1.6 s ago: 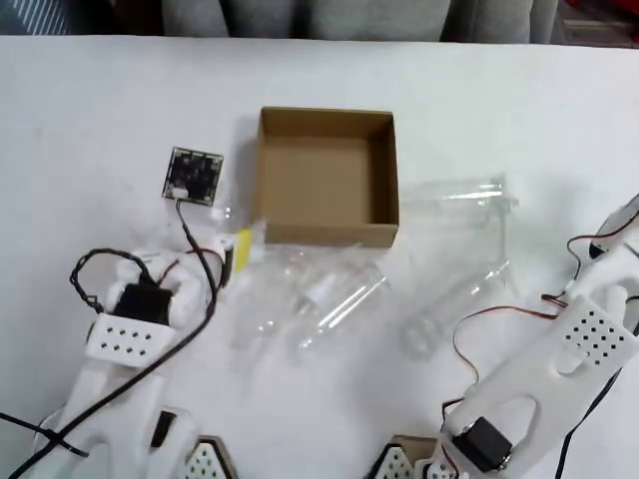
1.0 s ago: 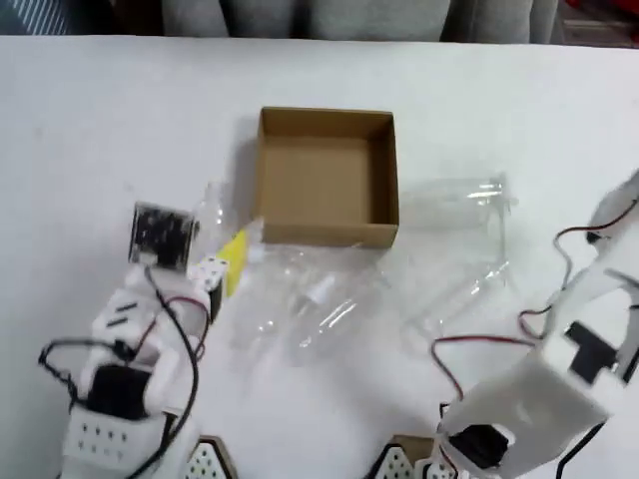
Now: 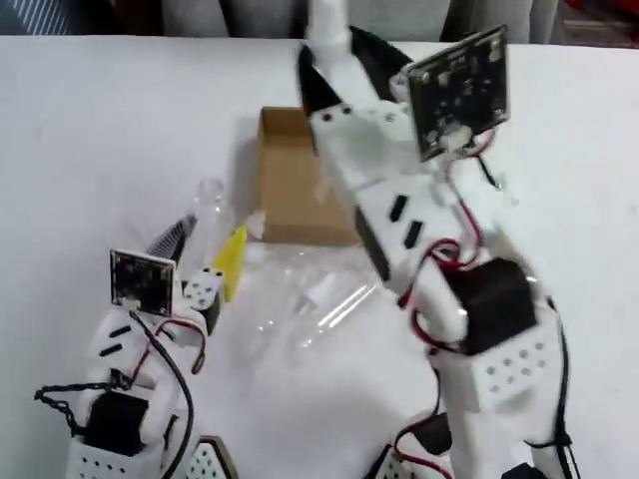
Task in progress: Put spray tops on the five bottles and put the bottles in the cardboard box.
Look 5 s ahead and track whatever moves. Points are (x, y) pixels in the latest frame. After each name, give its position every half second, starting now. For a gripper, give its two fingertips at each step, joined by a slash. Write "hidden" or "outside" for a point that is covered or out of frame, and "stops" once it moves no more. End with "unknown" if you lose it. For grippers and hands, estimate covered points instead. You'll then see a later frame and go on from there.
clear plastic bottle: (207, 229) (215, 227) (224, 225) stops
white spray top: (329, 42) (285, 48) (240, 54) (235, 64) (238, 69) (237, 61) (247, 55) (251, 55) (250, 65) (231, 124) (234, 163)
left gripper: (194, 215)/(246, 225) (202, 215)/(253, 225) (210, 216)/(260, 226) stops
right gripper: (304, 44)/(349, 27) (258, 50)/(304, 32) (213, 57)/(258, 37) (210, 71)/(253, 51) (213, 77)/(255, 57) (211, 68)/(254, 48) (221, 59)/(264, 41) (225, 57)/(268, 40) (226, 69)/(267, 54) (209, 129)/(247, 116) (213, 157)/(253, 137)

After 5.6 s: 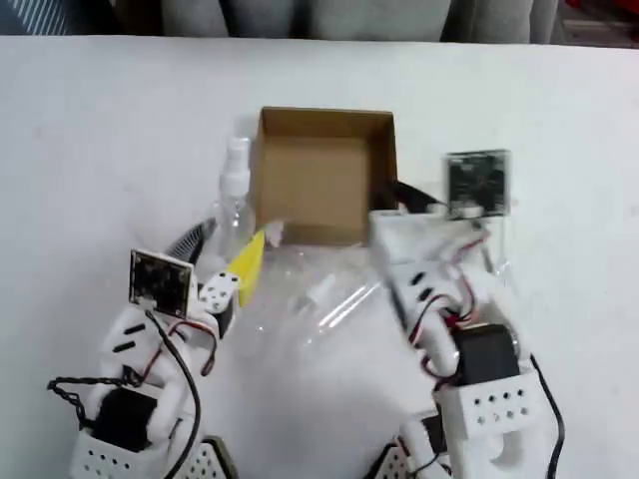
clear plastic bottle: (228, 229) (215, 207) (188, 190) (224, 90) (266, 88) (286, 100) (291, 109) (291, 119) (292, 136) stops
white spray top: (236, 173) (217, 147) (178, 140) (227, 30) (267, 32) (285, 49) (292, 60) (292, 72) (294, 98) (299, 90) (297, 96)
clear plastic bottle: (455, 307) (455, 307) (457, 307) (459, 307) (459, 307) (460, 308) (461, 308) (462, 309) (463, 309) (465, 310) (469, 311)
left gripper: (215, 218)/(264, 231) (204, 184)/(258, 194) (166, 157)/(229, 158) (210, 70)/(263, 75) (254, 70)/(298, 74) (272, 83)/(314, 85) (277, 92)/(317, 95) (277, 100)/(320, 104) (279, 104)/(335, 113) (278, 102)/(334, 113) (271, 103)/(330, 114)
right gripper: (373, 190)/(393, 183) (435, 272)/(453, 270) (435, 276)/(451, 275) (434, 277)/(449, 276) (434, 277)/(449, 277) (434, 278)/(449, 277) (434, 278)/(449, 277) (434, 278)/(449, 278) (434, 279)/(449, 278) (434, 281)/(449, 280) (434, 283)/(447, 283)

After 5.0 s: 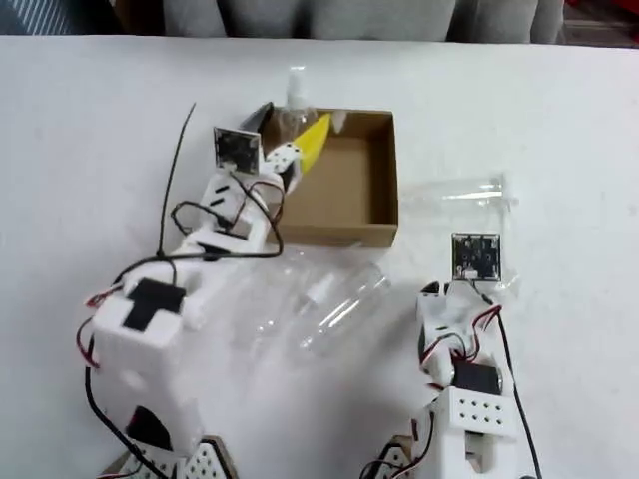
clear plastic bottle: (297, 136) (297, 136) (297, 136) (297, 136) (297, 136) (297, 136) (297, 136) (291, 132) (289, 130) (287, 128) (285, 126)
white spray top: (297, 96) (297, 96) (297, 96) (297, 96) (297, 96) (297, 96) (297, 96) (292, 90) (289, 87) (286, 84) (284, 81)
left gripper: (272, 102)/(330, 113) (269, 124)/(332, 138) (303, 144)/(352, 156) (357, 148)/(366, 151) (357, 152)/(367, 155) (338, 153)/(347, 156) (320, 155)/(330, 158) (309, 155)/(319, 158) (304, 155)/(314, 158) (300, 155)/(310, 158) (296, 156)/(306, 159)

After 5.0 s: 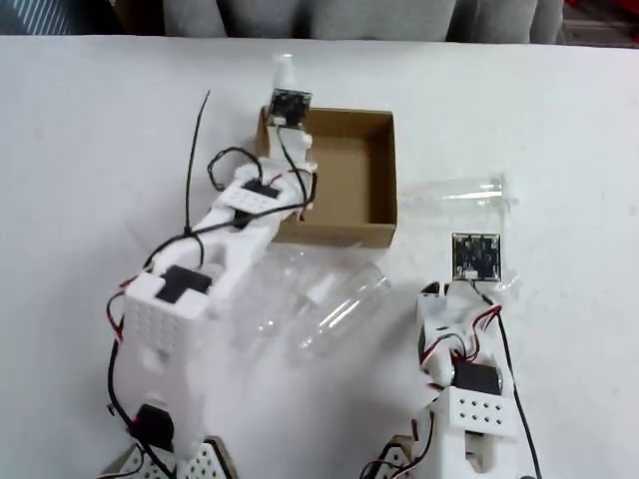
clear plastic bottle: (270, 302) (270, 302) (270, 302) (270, 302) (270, 302) (270, 302) (270, 302) (215, 282) (194, 277) (189, 277) (188, 277)
white spray top: hidden hidden hidden (256, 254) (256, 254) (255, 254) (254, 254) (250, 245) stops
white spray top: (321, 288) (321, 288) (321, 288) (321, 288) (321, 288) (320, 288) (319, 288) (306, 289) stops
left gripper: (296, 156)/(306, 159) (282, 174)/(292, 178) (268, 192)/(279, 197) (245, 265)/(271, 278) (239, 291)/(301, 330) (238, 290)/(294, 325) (238, 290)/(285, 332) (207, 265)/(229, 321) (188, 259)/(207, 313) (179, 255)/(202, 312) (190, 250)/(194, 308)

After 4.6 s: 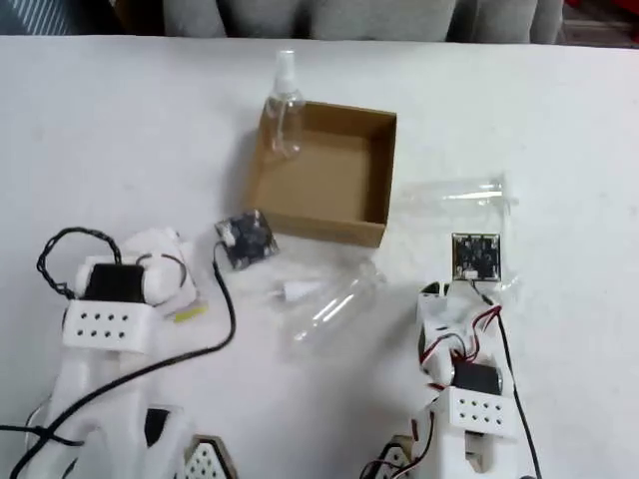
clear plastic bottle: (188, 277) (188, 277) (188, 277) (188, 277) (188, 277) (170, 274) (152, 274) (133, 281) (121, 286) (115, 288) (109, 289)
left gripper: (178, 253)/(202, 311) (193, 249)/(192, 307) (196, 247)/(197, 306) (199, 246)/(202, 305) (202, 244)/(208, 303) (179, 241)/(205, 292) (148, 241)/(195, 278) (114, 251)/(173, 266) (99, 263)/(153, 263) (92, 266)/(143, 262) (84, 269)/(132, 261)
right gripper: (434, 283)/(447, 283) (434, 283)/(447, 283) (434, 283)/(447, 283) (434, 283)/(447, 283) (434, 283)/(446, 283) (434, 283)/(446, 283) (434, 283)/(446, 283) (424, 286)/(440, 282) (385, 284)/(404, 270) (324, 272)/(339, 247) (264, 260)/(275, 224)

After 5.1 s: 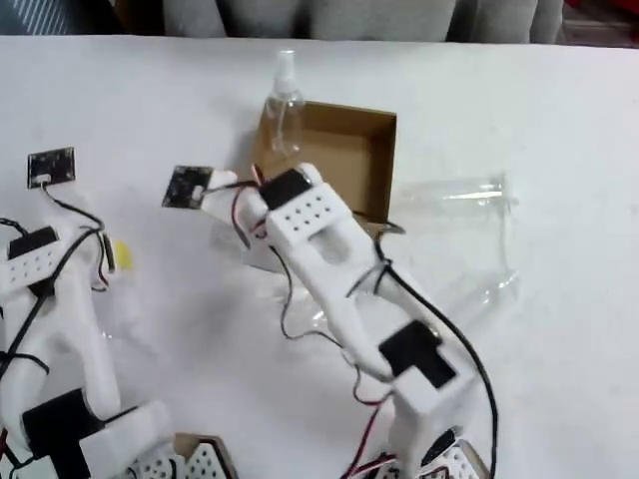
clear plastic bottle: (108, 289) (108, 289) (108, 289) (108, 289) (108, 289) (113, 271) (161, 219) (263, 240) (256, 253) stops
white spray top: (250, 242) (250, 242) hidden hidden hidden hidden hidden (533, 126) (416, 98) (313, 105) (294, 117)
left gripper: (83, 269)/(130, 260) (83, 269)/(130, 260) (83, 269)/(129, 260) (83, 269)/(129, 260) (83, 267)/(130, 259) (92, 246)/(144, 241) (149, 195)/(211, 202) (258, 203)/(314, 232) (253, 213)/(306, 239) stops
right gripper: (252, 257)/(262, 220) (243, 255)/(255, 220) (242, 253)/(252, 222) (240, 251)/(250, 225) (252, 243)/(262, 222) (330, 219)/(348, 201) (452, 200)/(487, 193) (504, 114)/(556, 121) (382, 88)/(440, 85) (283, 98)/(337, 85) (265, 111)/(314, 95)

